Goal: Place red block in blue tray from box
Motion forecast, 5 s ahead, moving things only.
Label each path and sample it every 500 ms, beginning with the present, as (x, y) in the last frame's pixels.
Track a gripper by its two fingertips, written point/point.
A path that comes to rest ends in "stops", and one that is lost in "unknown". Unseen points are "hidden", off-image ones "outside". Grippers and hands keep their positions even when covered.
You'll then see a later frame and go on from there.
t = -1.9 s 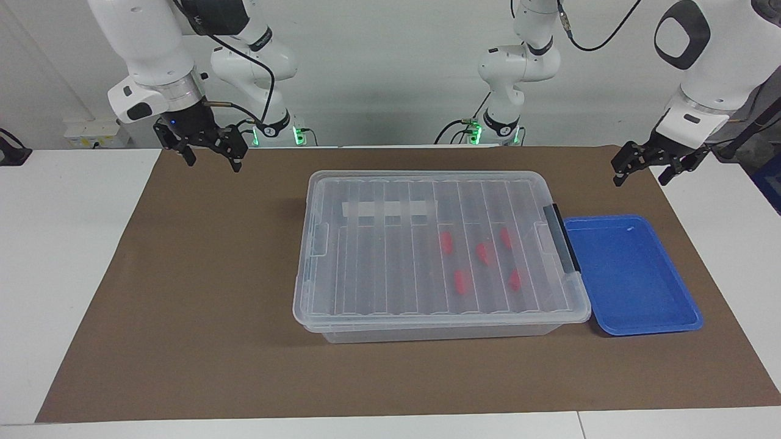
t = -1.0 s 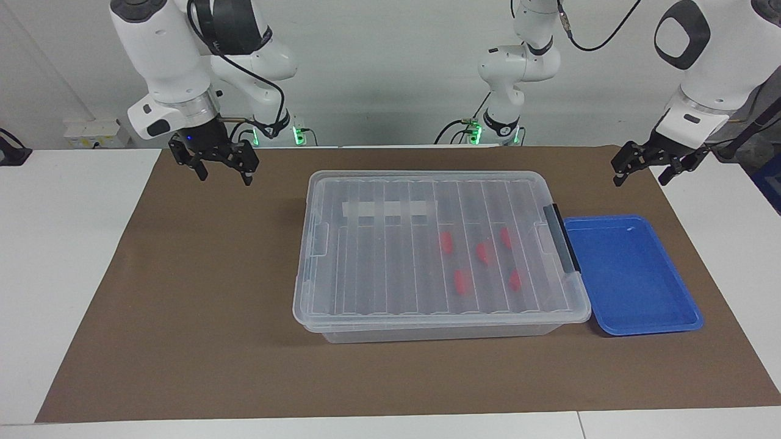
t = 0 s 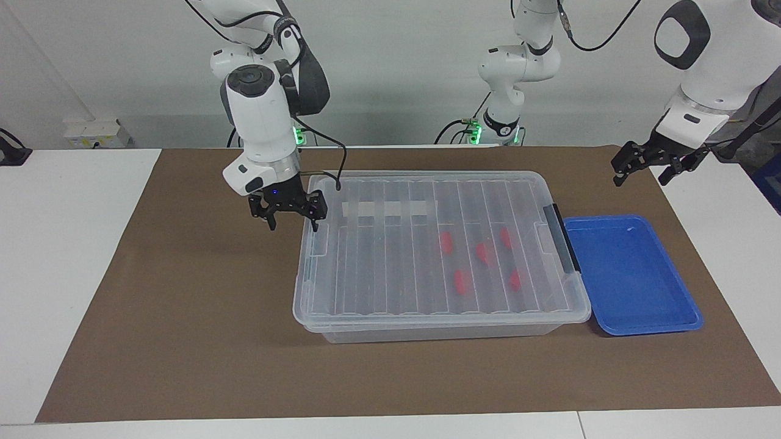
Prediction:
clear plastic box lid: (434, 246) (434, 246) (422, 246) (386, 248) (357, 248) (337, 248) (330, 248) stops
robot's left gripper: (621, 182)/(662, 181) (621, 182)/(662, 181) (621, 182)/(662, 180) (607, 180)/(649, 179) (538, 188)/(577, 181) (495, 249)/(529, 238) (497, 261)/(527, 250) (482, 255)/(511, 246) (472, 253)/(501, 245) (467, 257)/(495, 251) (474, 258)/(484, 256)
robot's right gripper: (275, 228)/(314, 229) (276, 229)/(314, 230) (261, 227)/(300, 228) (226, 228)/(266, 226) (195, 232)/(236, 226) (179, 234)/(220, 225) (175, 234)/(216, 225) (171, 233)/(212, 225) (170, 232)/(211, 223) (185, 209)/(228, 208) (197, 192)/(240, 194)

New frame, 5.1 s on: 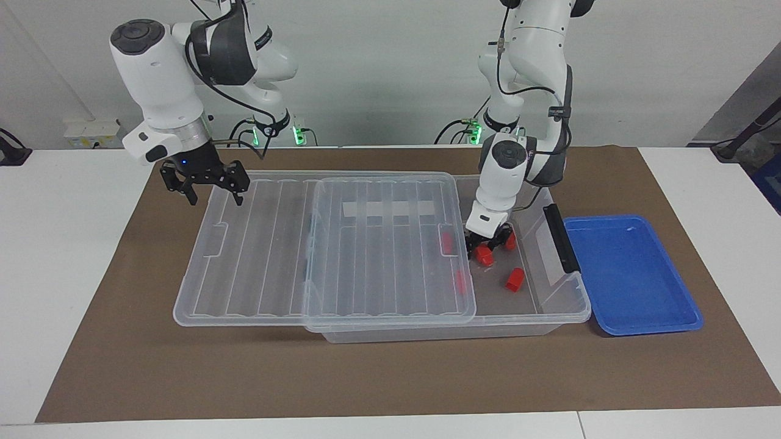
clear plastic box lid: (326, 248) (326, 248) (326, 248) (326, 248) (326, 248) (326, 248) (326, 248) (326, 248) (326, 248) (338, 248) (369, 248)
red block: (483, 254) (487, 251) (530, 242) (561, 235) (637, 239) (631, 251) (617, 263) (614, 267) stops
robot's left gripper: (474, 258)/(485, 256) (479, 254)/(491, 251) (510, 239)/(523, 236) (600, 224)/(614, 222) (629, 237)/(643, 237) (612, 257)/(625, 256) (611, 260)/(624, 259) (603, 266)/(615, 265) (602, 266)/(614, 266) (597, 266)/(620, 265) (594, 261)/(628, 260)
robot's right gripper: (198, 184)/(241, 187) (185, 159)/(230, 164) (180, 159)/(225, 165) (178, 159)/(222, 165) (178, 159)/(222, 165) (188, 173)/(215, 176) (185, 214)/(185, 214) (177, 236)/(177, 236) (188, 250)/(188, 250) (208, 250)/(209, 250) (246, 244)/(246, 244)

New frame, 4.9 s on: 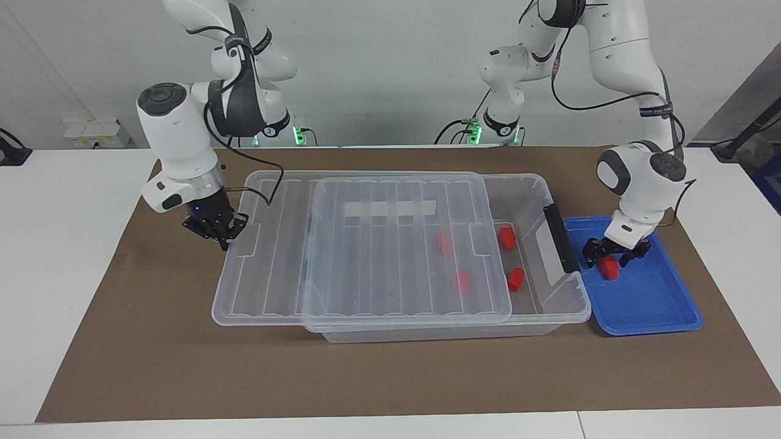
clear plastic box lid: (360, 248) (397, 247) (420, 246) (429, 246) stops
robot's left gripper: (593, 264)/(624, 263) (607, 226)/(646, 227) (605, 189)/(648, 191) (585, 189)/(626, 193) (584, 188)/(625, 192) (590, 186)/(632, 189) stops
robot's right gripper: (236, 247)/(237, 247) (264, 238)/(264, 238) (288, 233)/(288, 233) (298, 230)/(298, 229) (298, 229)/(299, 228) (299, 228)/(299, 228) (296, 229)/(297, 229) (248, 223)/(256, 224) (191, 207)/(231, 212) (169, 185)/(213, 190) (171, 163)/(215, 170)

